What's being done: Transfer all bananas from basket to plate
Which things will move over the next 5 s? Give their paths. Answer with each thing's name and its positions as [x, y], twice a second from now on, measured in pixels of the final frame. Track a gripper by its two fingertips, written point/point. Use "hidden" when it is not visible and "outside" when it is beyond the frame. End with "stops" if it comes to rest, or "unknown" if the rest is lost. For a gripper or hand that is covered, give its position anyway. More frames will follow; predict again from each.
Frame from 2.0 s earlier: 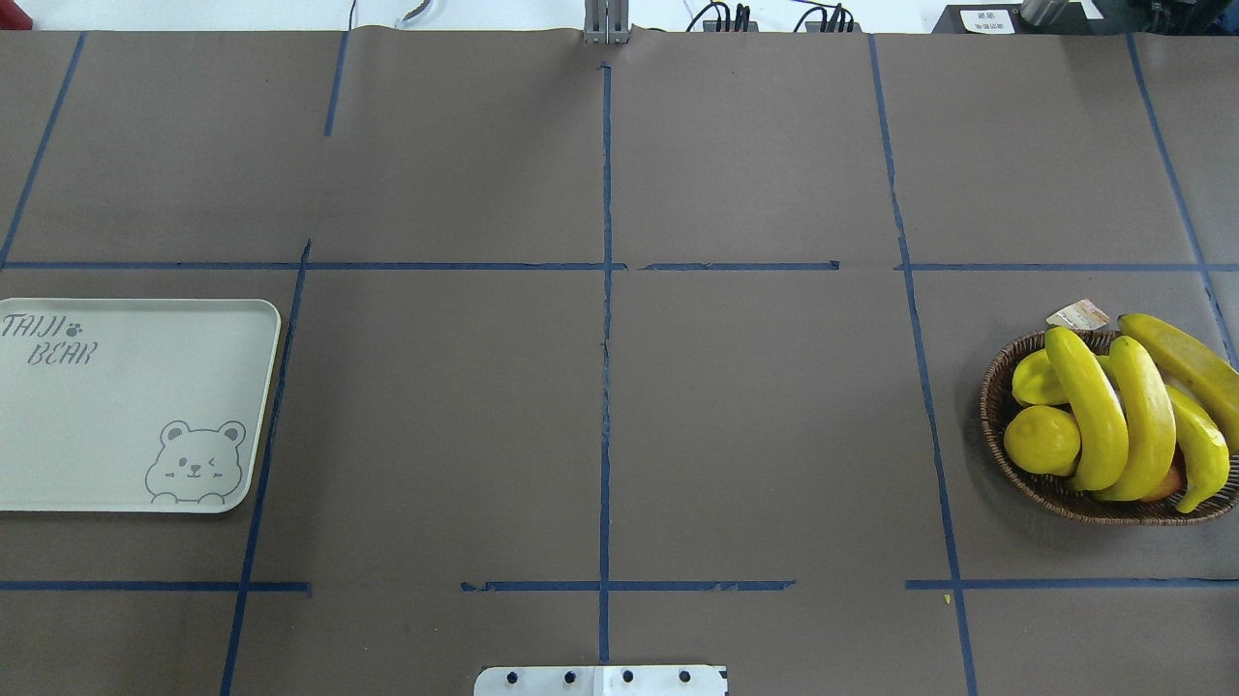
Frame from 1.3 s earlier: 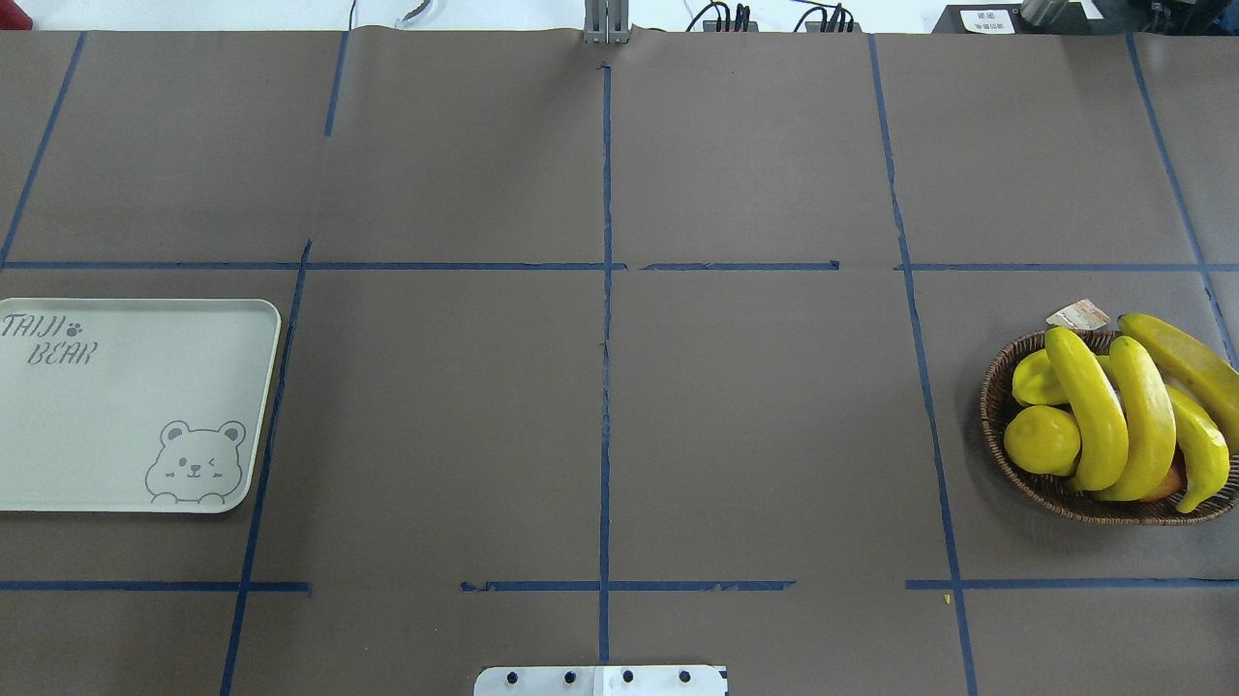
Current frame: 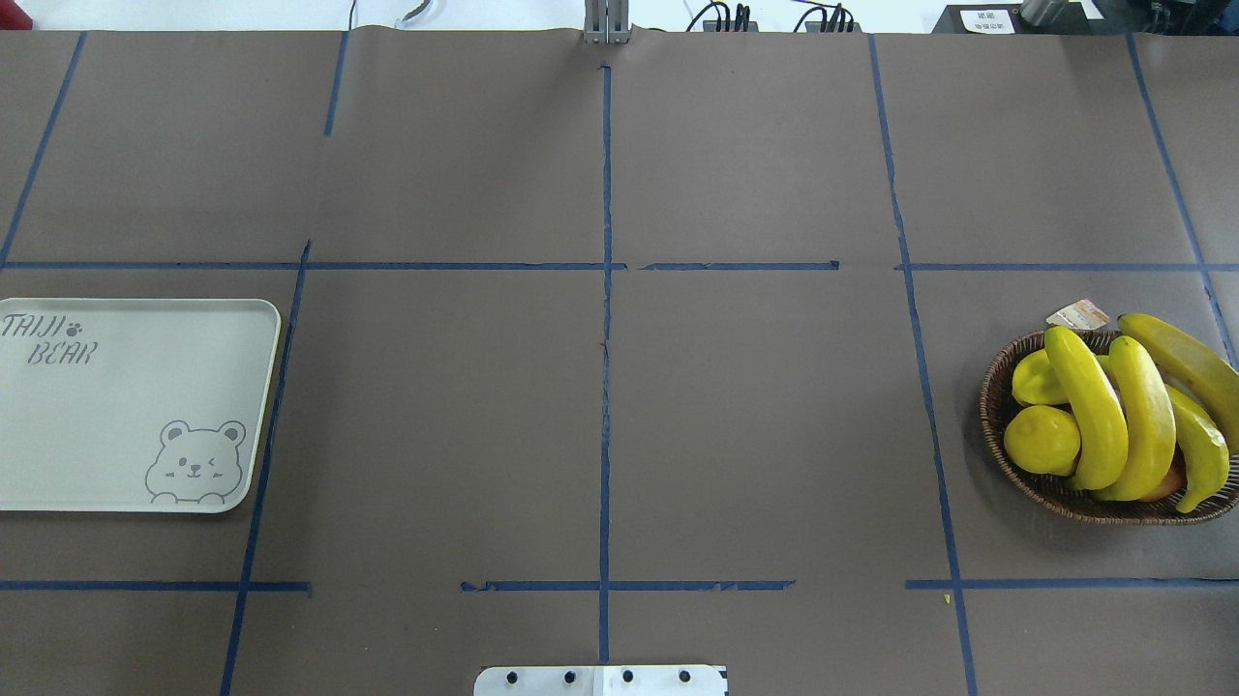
yellow banana: [1196, 371] [1196, 371] [1193, 367] [1190, 363] [1198, 337] [1212, 299] [1210, 230] [1167, 230] [935, 239] [753, 281] [662, 320]
robot's left gripper: outside outside outside outside outside outside outside outside outside [86, 236]/[149, 227] [282, 237]/[347, 212]
robot's right gripper: [1234, 394]/outside [1216, 410]/outside [1217, 418]/outside [1216, 420]/outside [1221, 413]/outside outside outside [1109, 270]/[1133, 266] [900, 273]/[928, 275] [724, 325]/[752, 329] [615, 381]/[642, 381]

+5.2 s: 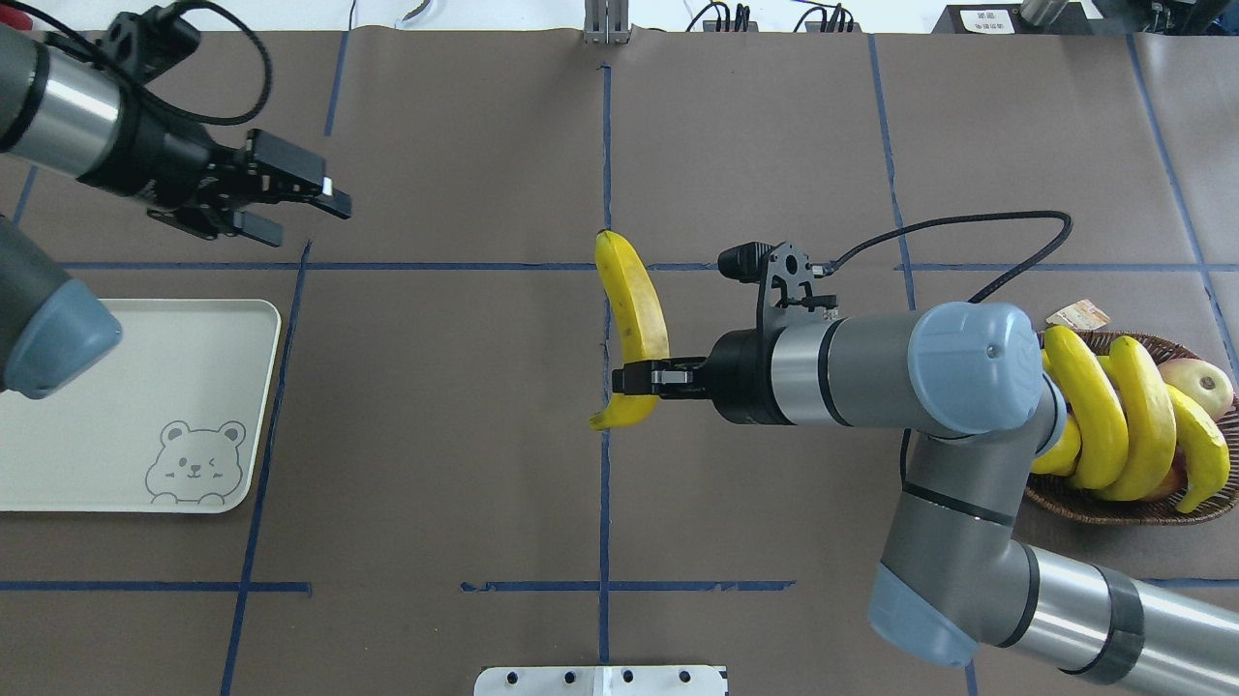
yellow banana: [637, 331] [576, 336] [562, 335] [560, 334] [560, 334] [532, 328] [480, 317] [322, 312] [159, 336] [45, 352] [5, 357]
robot's left gripper: [343, 244]/[409, 215] [477, 278]/[544, 242] [518, 301]/[586, 268] [532, 302]/[592, 273] [554, 294]/[579, 282] [551, 292]/[576, 280] [492, 277]/[515, 262] [299, 263]/[321, 247] [126, 301]/[150, 287] outside/[14, 303] outside
robot's right gripper: [597, 388]/[624, 389] [547, 387]/[575, 389] [533, 383]/[561, 386] [530, 383]/[558, 385] [530, 382]/[559, 385] [521, 368]/[584, 381] [548, 349]/[618, 367] [637, 303]/[709, 327] [741, 310]/[820, 319] [848, 319]/[932, 308] [868, 320]/[952, 306]

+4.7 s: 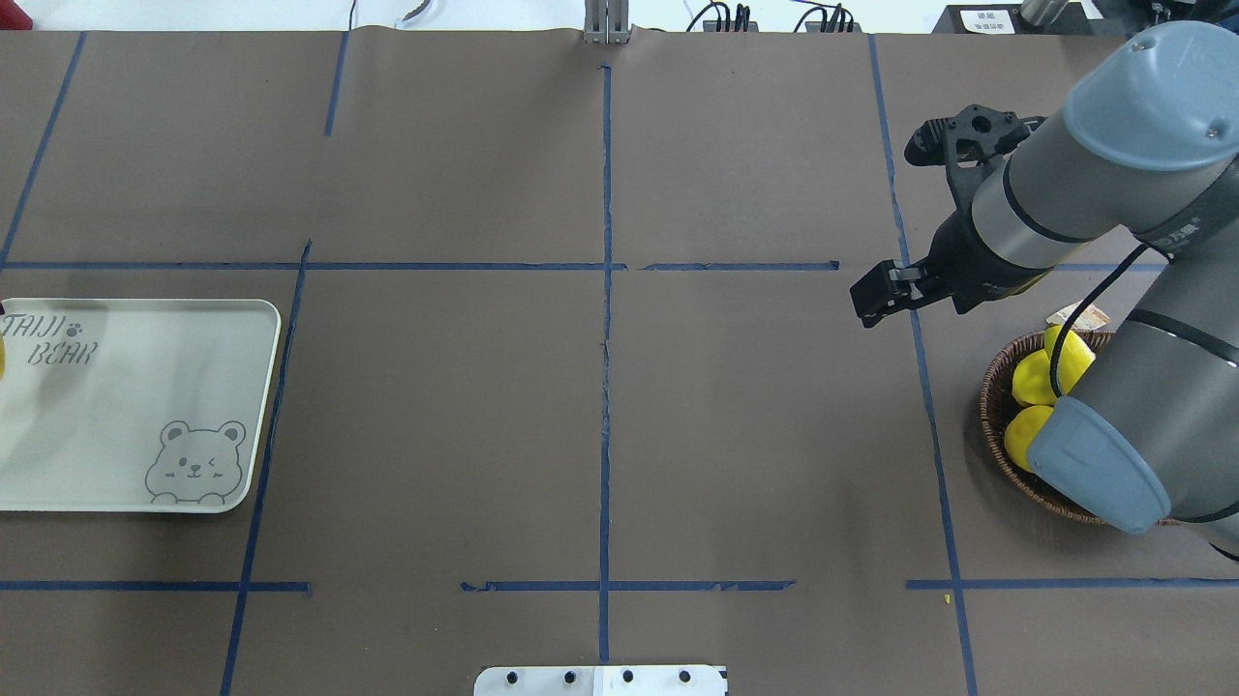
yellow banana: [1092, 408] [1092, 408] [1092, 408] [1092, 408] [1092, 408] [1092, 408] [1091, 405] [1091, 401] [1088, 390] [1042, 342] [903, 312]
robot's left gripper: outside outside outside/[32, 307] outside/[66, 284] [0, 307]/[69, 282] outside/[67, 285] outside/[67, 286] outside/[67, 285] outside/[68, 286] [44, 296]/[110, 275] [171, 247]/[231, 221]
robot's right gripper: [865, 320]/[949, 307] [868, 320]/[952, 306] [879, 326]/[964, 312] [983, 381]/[1066, 358] [1052, 423]/[1125, 401] [1060, 429]/[1123, 410] [1064, 429]/[1120, 411] [1060, 420]/[1094, 409] [1069, 401]/[1102, 392] [1023, 347]/[1053, 338] [881, 313]/[911, 307]

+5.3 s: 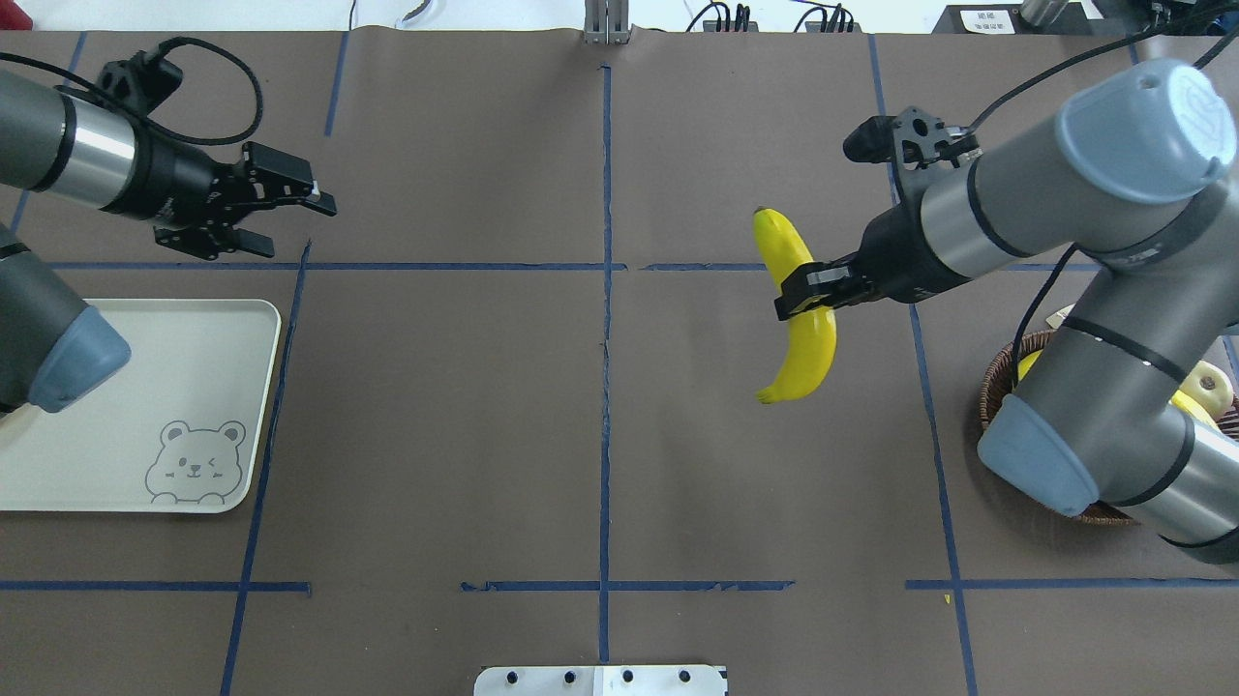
yellow banana: [802, 307] [699, 332] [612, 350] [580, 353] [573, 355] [569, 357] [565, 360] [565, 363] [564, 366] [559, 368] [464, 326]
robot's left gripper: [268, 247]/[326, 210] [381, 253]/[438, 201] [475, 278]/[534, 224] [518, 300]/[578, 245] [527, 316]/[587, 265] [537, 328]/[588, 286] [544, 330]/[591, 292] [559, 323]/[584, 302] [556, 324]/[581, 303] [540, 324]/[565, 304] [456, 284]/[478, 262]
robot's right gripper: [784, 312]/[816, 307] [672, 337]/[704, 334] [586, 360]/[621, 357] [561, 361]/[596, 359] [548, 361]/[585, 359] [541, 361]/[578, 359] [542, 363]/[579, 361] [541, 363]/[578, 361] [528, 360]/[584, 359] [519, 358]/[601, 358] [593, 361]/[672, 364]

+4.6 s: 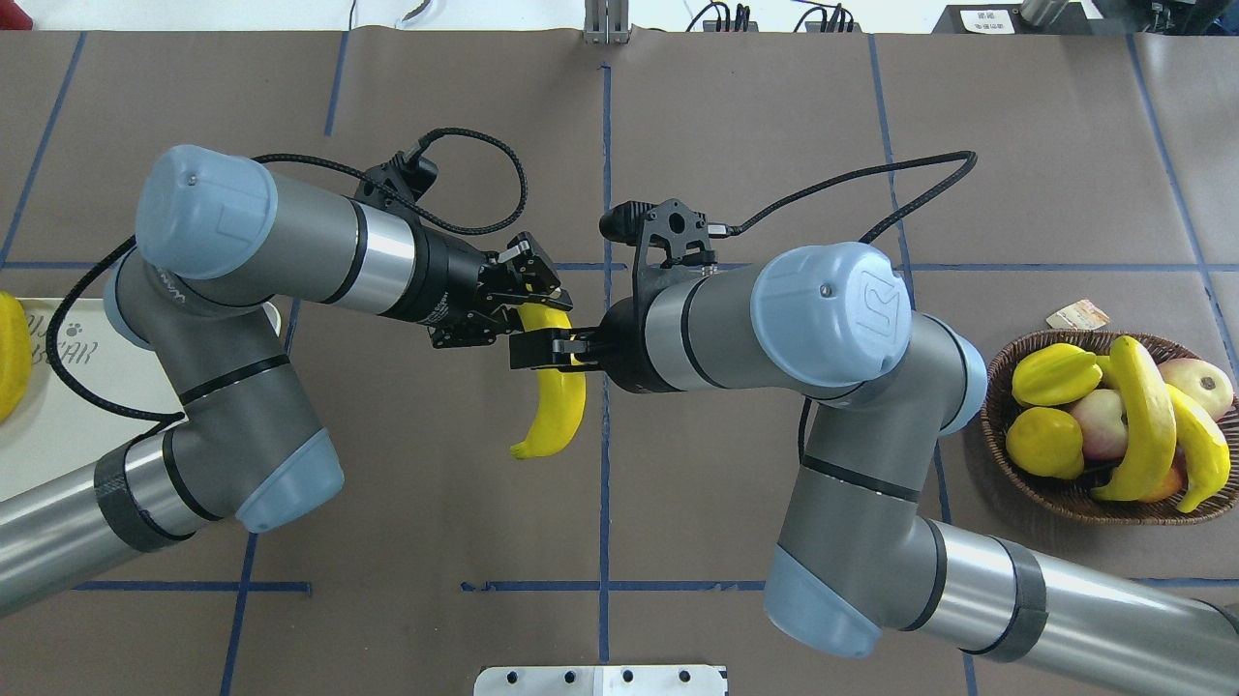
yellow banana: [556, 367] [439, 315] [296, 333] [158, 360] [61, 384] [53, 380] [44, 375] stops
robot's left gripper: [529, 321]/[554, 301] [427, 275]/[449, 254] [290, 278]/[313, 256] [135, 328]/[164, 313] [52, 349]/[82, 338] [7, 333]/[52, 318] outside/[42, 276] [8, 269]/[76, 241] [19, 268]/[85, 241] stops
robot's right gripper: [526, 359]/[607, 360] [617, 360]/[698, 365] [715, 338]/[801, 347] [840, 334]/[930, 328] [907, 336]/[996, 323] [909, 335]/[997, 322] [941, 347]/[1029, 331] [1062, 403]/[1149, 375] [1118, 420]/[1206, 405] [1136, 412]/[1215, 413] [1126, 428]/[1205, 434]

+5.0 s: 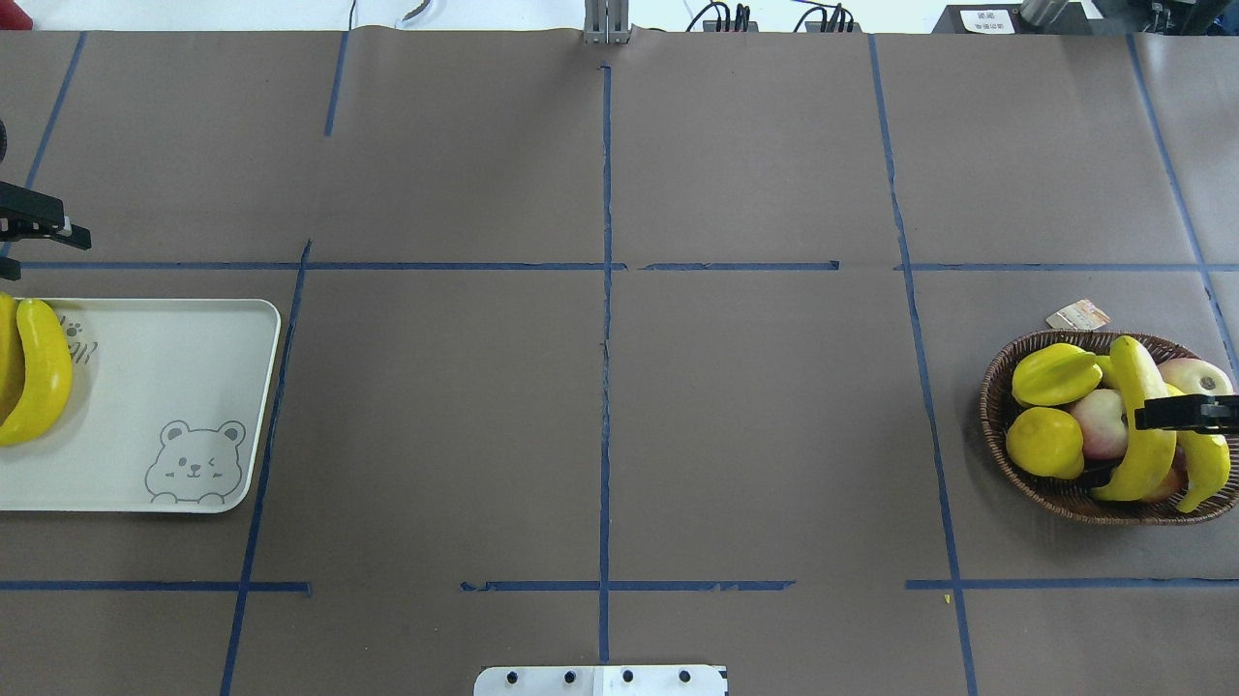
yellow banana: [1144, 420] [1143, 421] [1137, 420] [1132, 419] [1127, 415] [1119, 414] [1138, 392] [1159, 368] [1175, 348] [1052, 316] [913, 282]
yellow banana: [1185, 425] [1182, 429] [1175, 430] [1169, 431] [1164, 428] [1156, 420] stops
robot's left gripper: [19, 270]/[85, 242] [19, 270]/[85, 242] [19, 272]/[85, 244] [24, 276]/[90, 249] [27, 278]/[93, 251] [28, 278]/[94, 251] [28, 278]/[94, 251] [35, 279]/[101, 251] [55, 285]/[120, 257] [65, 285]/[130, 258] [138, 260]/[201, 237]
robot's right gripper: [1126, 429]/[1204, 435] [1112, 445]/[1187, 452] [1092, 452]/[1165, 459] [1093, 453]/[1165, 460] [1094, 451]/[1160, 458] [1106, 451]/[1138, 454] [1123, 432]/[1155, 436] [1154, 397]/[1186, 402] [1157, 381]/[1188, 386] [1098, 344]/[1132, 349] [904, 317]/[938, 315]

